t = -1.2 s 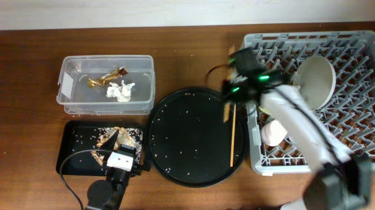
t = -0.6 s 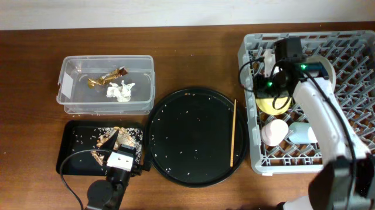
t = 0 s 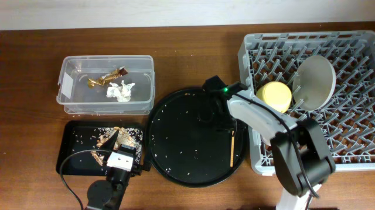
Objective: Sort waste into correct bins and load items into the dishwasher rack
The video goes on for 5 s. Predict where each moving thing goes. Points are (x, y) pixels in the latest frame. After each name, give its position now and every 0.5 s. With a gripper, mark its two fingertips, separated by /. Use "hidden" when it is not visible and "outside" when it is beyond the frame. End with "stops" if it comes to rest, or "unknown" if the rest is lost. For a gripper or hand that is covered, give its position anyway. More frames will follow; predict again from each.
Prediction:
wooden chopstick: (233, 133) (236, 124) (253, 101) (258, 95) stops
robot's right gripper: (224, 128)/(236, 128) (227, 114)/(227, 114) (257, 76)/(267, 76) (247, 117)/(280, 100) (271, 122)/(310, 107) (254, 138)/(284, 131) (253, 133)/(283, 126) stops

